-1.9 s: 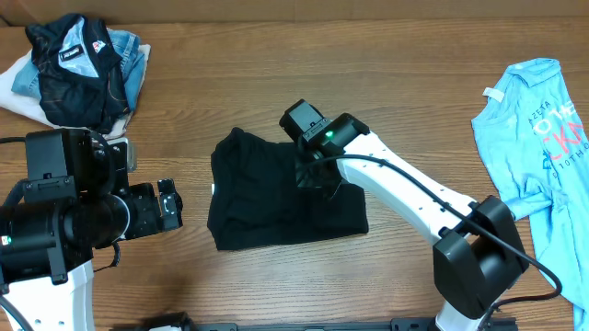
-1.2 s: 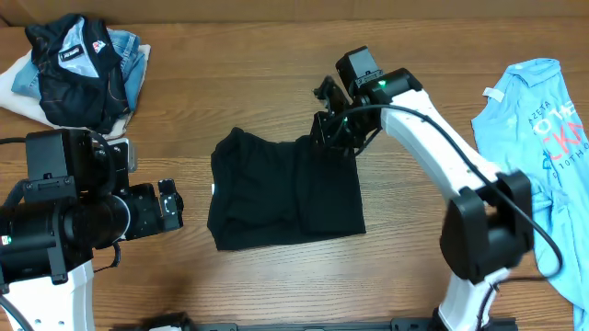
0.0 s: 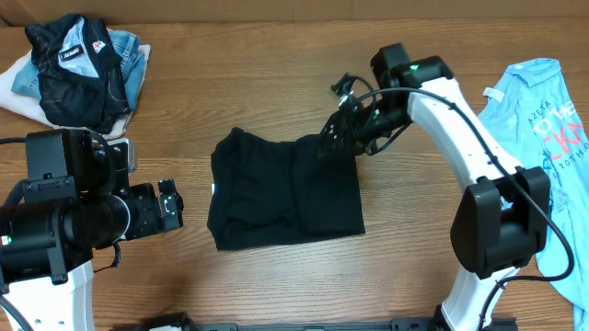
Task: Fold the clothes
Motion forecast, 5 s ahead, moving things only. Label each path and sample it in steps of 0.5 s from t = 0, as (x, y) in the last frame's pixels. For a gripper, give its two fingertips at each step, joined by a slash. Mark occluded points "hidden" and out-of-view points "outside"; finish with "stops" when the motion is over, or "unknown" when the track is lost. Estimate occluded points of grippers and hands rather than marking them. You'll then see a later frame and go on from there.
black garment with white tag: (286, 191) (286, 191) (286, 191) (286, 191) (286, 191) (286, 191) (286, 191) (289, 191) (291, 191) (290, 194) (241, 199)
robot's left gripper: (123, 218)/(179, 202) (123, 218)/(179, 202) (123, 213)/(179, 198) (164, 189)/(208, 177) (190, 186)/(225, 176) (200, 184)/(231, 173) (215, 181)/(242, 167) (228, 183)/(254, 169) (240, 188)/(253, 182) (243, 194)/(243, 194) (188, 201)/(188, 201)
robot's right gripper: (313, 151)/(319, 153) (310, 211)/(319, 216) (323, 187)/(332, 193) (332, 150)/(368, 158) (336, 150)/(373, 157) (336, 150)/(373, 156) (336, 151)/(373, 157) (336, 151)/(373, 157) (337, 152)/(373, 158) stops

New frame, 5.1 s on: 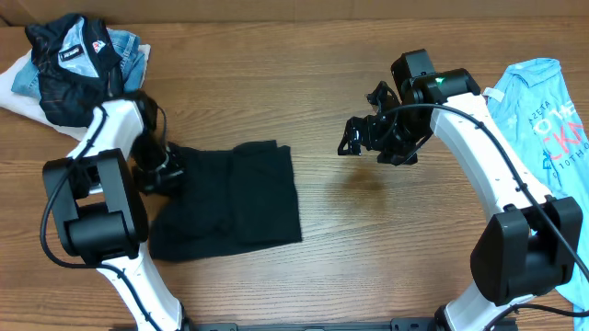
black garment with white tag: (228, 200) (220, 192) (243, 197) (260, 198) (276, 200) (292, 202) (293, 202) (293, 197) stops
robot's left gripper: (177, 197)/(177, 197) (182, 171)/(182, 171) (230, 179)/(230, 179) (260, 177)/(260, 177) (277, 181)/(278, 181) (315, 183)/(316, 183) (318, 187)/(326, 187) (314, 161)/(332, 162) (221, 131)/(272, 125) (207, 129)/(257, 120) (207, 128)/(257, 121)
robot's right gripper: (340, 155)/(378, 161) (342, 153)/(381, 158) (339, 176)/(375, 182) (344, 195)/(358, 198) (330, 212)/(332, 213) (324, 214)/(326, 214) (327, 214)/(327, 214) (361, 176)/(367, 181) (319, 153)/(346, 163) (316, 166)/(330, 170) (343, 171)/(343, 171)

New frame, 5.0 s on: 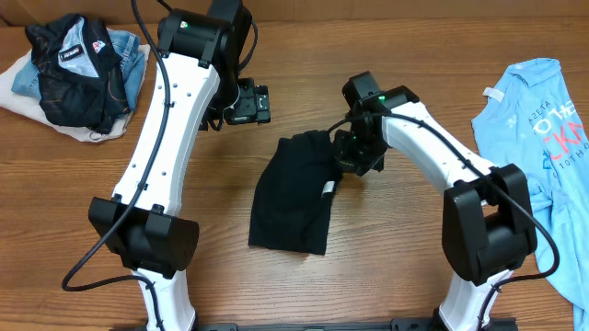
black garment with white tag: (294, 193) (306, 191) (306, 191) (306, 192) (308, 196) (322, 203) (347, 209) (348, 209) (348, 209) (348, 211) (363, 200)
robot's left gripper: (207, 128)/(257, 121) (207, 128)/(257, 121) (202, 127)/(253, 120) (193, 128)/(243, 120) (188, 129)/(238, 121) (188, 129)/(238, 121) (188, 129)/(238, 121) (188, 129)/(238, 121) (184, 129)/(234, 120) stops
robot's right gripper: (343, 171)/(343, 171) (363, 174)/(397, 180) (317, 176)/(347, 182) (297, 215)/(326, 223) (318, 224)/(326, 227) (351, 237)/(359, 238) (391, 213)/(401, 215) (375, 171)/(389, 175) (321, 177)/(326, 178) (297, 192)/(302, 192) (339, 149)/(344, 151)

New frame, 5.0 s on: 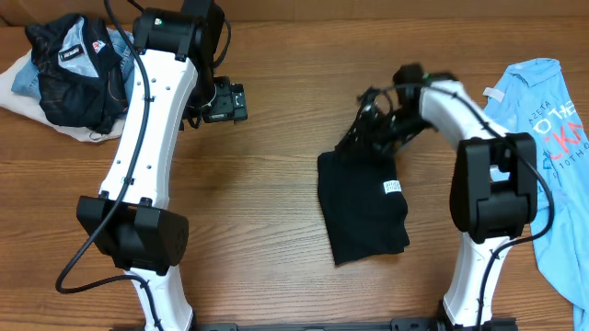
black garment with white tag: (363, 200) (363, 200) (363, 200) (365, 200) (367, 199) (367, 199) (367, 199) (367, 199) (367, 198) (362, 189) (331, 162)
robot's left gripper: (183, 128)/(233, 120) (183, 130)/(233, 122) (185, 134)/(234, 126) (184, 136)/(233, 128) (192, 133)/(241, 126) (245, 157)/(287, 152) (295, 189)/(330, 185) (317, 199)/(347, 191) (335, 201)/(365, 193) (342, 185)/(345, 185) (300, 149)/(301, 149)
robot's right gripper: (339, 149)/(344, 151) (369, 128)/(369, 128) (370, 181)/(372, 181) (353, 232)/(355, 234) (364, 206)/(367, 209) (384, 123)/(414, 138) (412, 116)/(444, 139) (412, 116)/(444, 139) (412, 117)/(444, 140) (411, 119)/(444, 143) (412, 124)/(445, 148)

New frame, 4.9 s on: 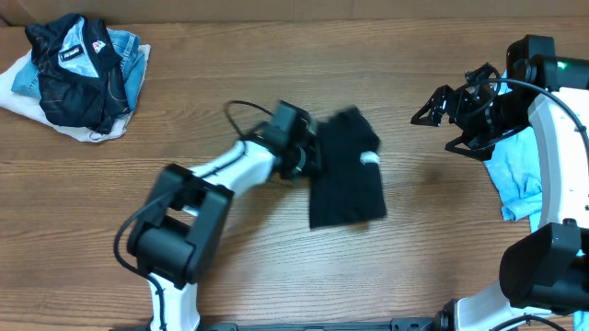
black garment with white tag: (347, 170) (266, 129) (202, 98) (162, 82) (123, 66) (96, 57) (88, 58) (81, 63) stops
robot's left gripper: (317, 161)/(319, 160) (235, 124)/(237, 123) (176, 88)/(177, 87) (122, 48)/(124, 48) (79, 53)/(81, 52) (62, 51)/(64, 50) (42, 78)/(64, 65) (8, 76)/(49, 51) outside (46, 75)/(46, 75) (28, 36)/(28, 36)
robot's right gripper: (412, 124)/(445, 147) (412, 126)/(445, 150) (412, 131)/(445, 156) (413, 136)/(447, 161) (413, 136)/(448, 161) (413, 138)/(448, 164) (414, 142)/(450, 167) stops

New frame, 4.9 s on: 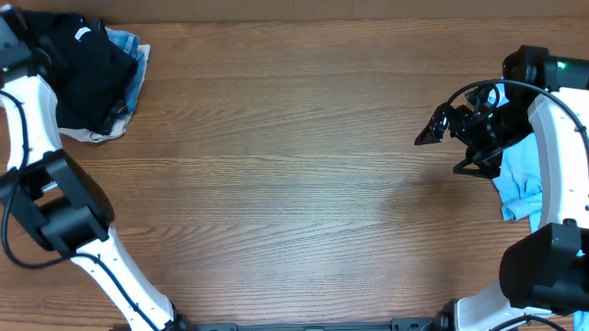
robot's left gripper: (34, 53)/(34, 53) (59, 40)/(59, 40) (99, 66)/(99, 65) (28, 23)/outside outside (69, 90)/(144, 107) (138, 250)/(222, 296) outside outside stops
robot's right gripper: (416, 145)/(453, 170) (416, 146)/(454, 169) (416, 146)/(454, 169) (411, 143)/(446, 168) (415, 148)/(450, 169) (435, 247)/(485, 235) (445, 262)/(500, 249) (448, 254)/(505, 241) (450, 250)/(508, 237) stops

